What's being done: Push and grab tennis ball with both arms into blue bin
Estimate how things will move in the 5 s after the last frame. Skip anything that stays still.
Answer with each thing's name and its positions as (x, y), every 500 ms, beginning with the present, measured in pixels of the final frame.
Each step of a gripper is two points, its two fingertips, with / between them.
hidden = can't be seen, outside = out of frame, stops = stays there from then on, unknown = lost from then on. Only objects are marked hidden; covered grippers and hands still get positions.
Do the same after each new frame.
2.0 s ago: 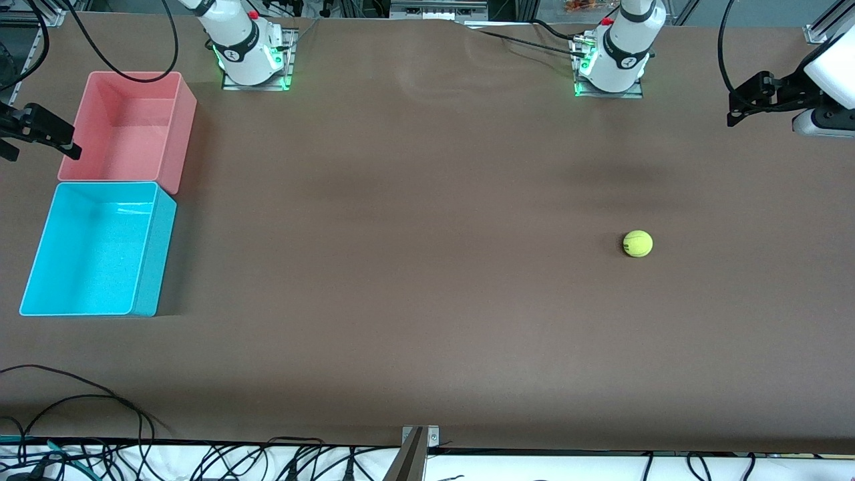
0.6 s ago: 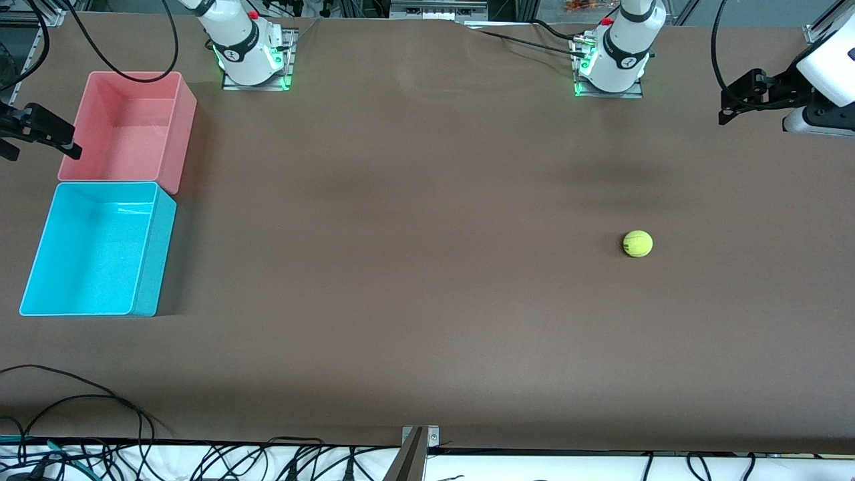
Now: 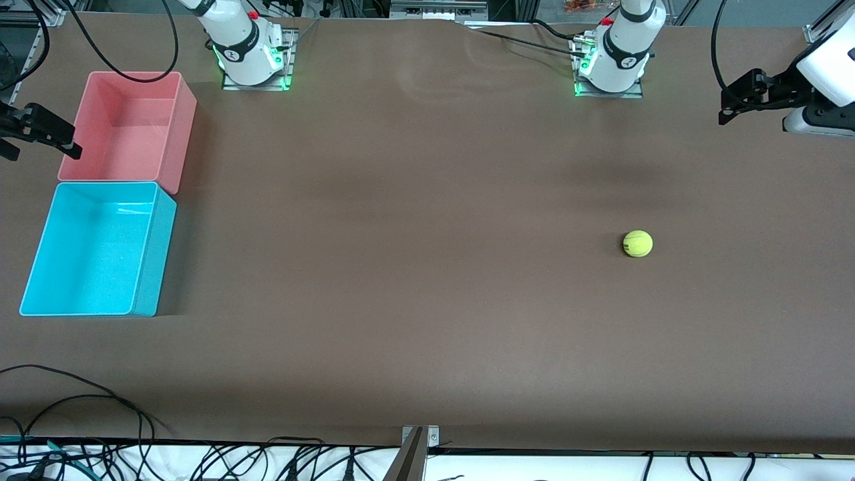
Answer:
robot's left gripper: (724, 118)/(781, 124) (724, 118)/(781, 124) (725, 120)/(783, 126) (720, 132)/(778, 138) (714, 145)/(770, 151) (718, 151)/(774, 156) (711, 163)/(764, 167) (716, 162)/(769, 166) (729, 127)/(784, 131) (729, 126)/(786, 130) (728, 133)/(784, 137)

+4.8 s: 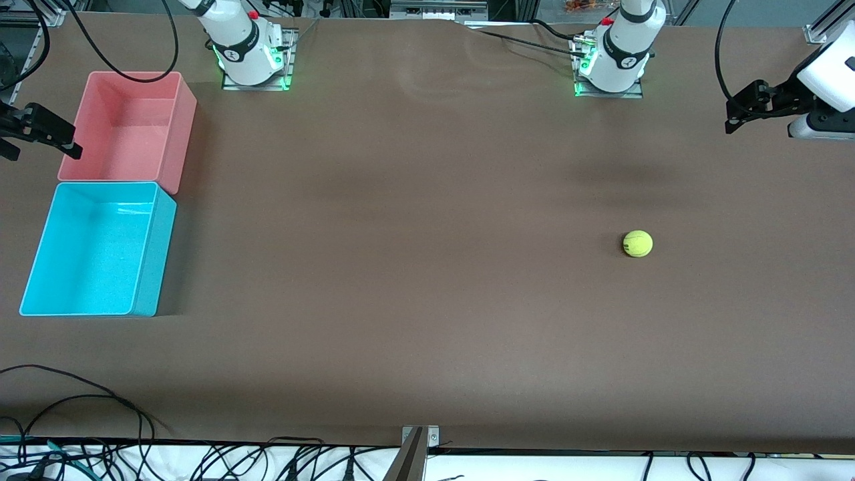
robot's left gripper: (730, 127)/(786, 131) (721, 146)/(776, 149) (719, 144)/(774, 148) (717, 164)/(769, 166) (705, 179)/(754, 181) (690, 194)/(736, 196) (674, 203)/(709, 205) (672, 206)/(675, 207) (671, 210)/(672, 210) (680, 220)/(680, 220) (675, 236)/(675, 236)

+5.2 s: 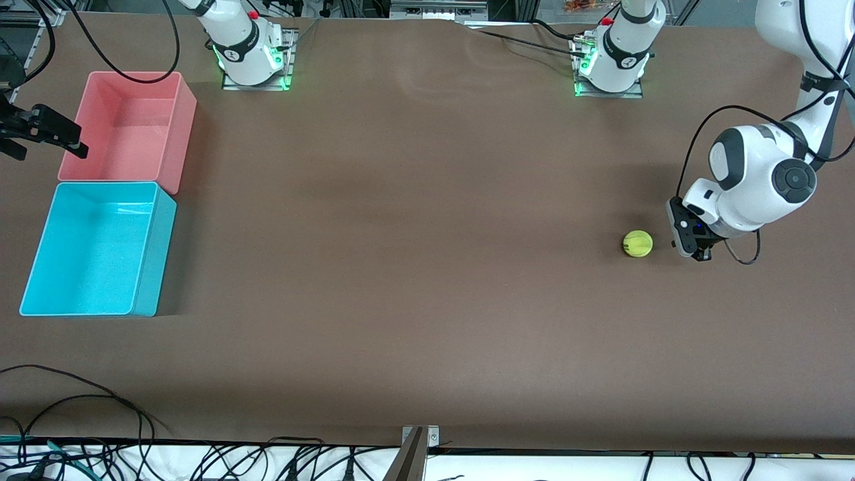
yellow tennis ball: (637, 243) (637, 243) (630, 244) (580, 252) (499, 264) (424, 274) (357, 278) (303, 279) (264, 277) (234, 273) (213, 269)
robot's left gripper: (676, 243)/(677, 244) (666, 244)/(666, 245) (653, 243)/(653, 243) (595, 244)/(595, 244) (608, 248)/(608, 248) (622, 244)/(625, 250) (648, 229)/(663, 258) (681, 219)/(706, 254) (721, 189)/(756, 224) (753, 159)/(797, 193) (767, 119)/(819, 146)
robot's right gripper: (26, 155)/(83, 153) (26, 155)/(83, 153) (28, 156)/(85, 154) (29, 157)/(85, 155) (34, 160)/(89, 158) (38, 163)/(92, 161) (38, 163)/(92, 161) (42, 166)/(96, 164) (93, 214)/(141, 212) (140, 247)/(181, 251) (169, 259)/(206, 264)

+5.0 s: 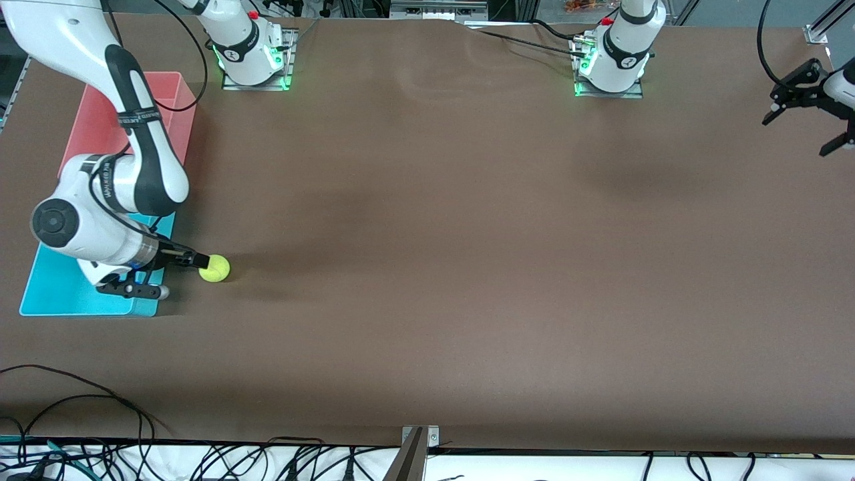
yellow tennis ball: (214, 269) (202, 272) (201, 276) (199, 277) (197, 276) (163, 260) (120, 240) (96, 217) (113, 204) (130, 208) (136, 209)
robot's left gripper: (767, 122)/(820, 149) (756, 95)/(817, 109) (756, 89)/(817, 96) (751, 104)/(811, 111) (750, 112)/(809, 120) stops
robot's right gripper: (168, 260)/(204, 264) (181, 263)/(216, 267) (182, 274)/(217, 276) (186, 278)/(217, 280) (188, 278)/(213, 280) (162, 265)/(189, 267) (95, 244)/(125, 242) (86, 219)/(114, 218) (107, 204)/(134, 203) (112, 207)/(140, 206) (106, 206)/(143, 205)

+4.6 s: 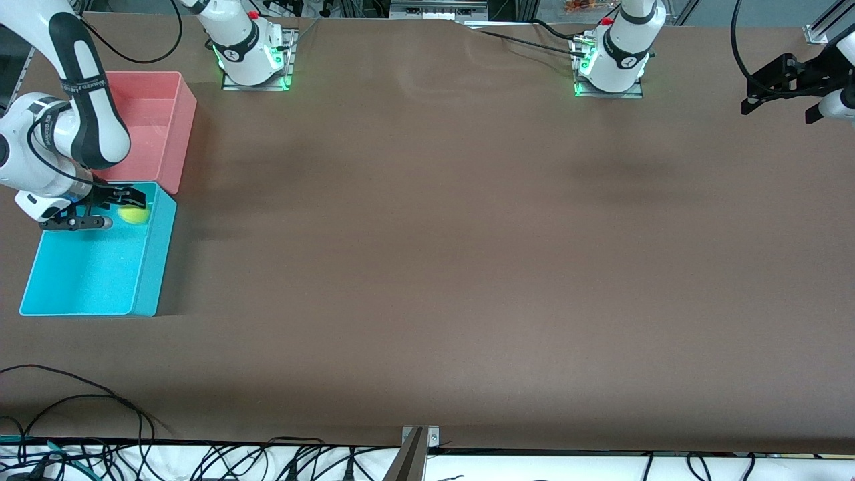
robot's right gripper: (110, 207)/(142, 206) (106, 206)/(143, 205) (80, 198)/(119, 197) (21, 183)/(67, 181) (28, 199)/(79, 196) (28, 191)/(82, 187) (17, 171)/(73, 167) (24, 167)/(79, 163) (31, 165)/(86, 160) (30, 162)/(85, 158) (32, 157)/(86, 156)

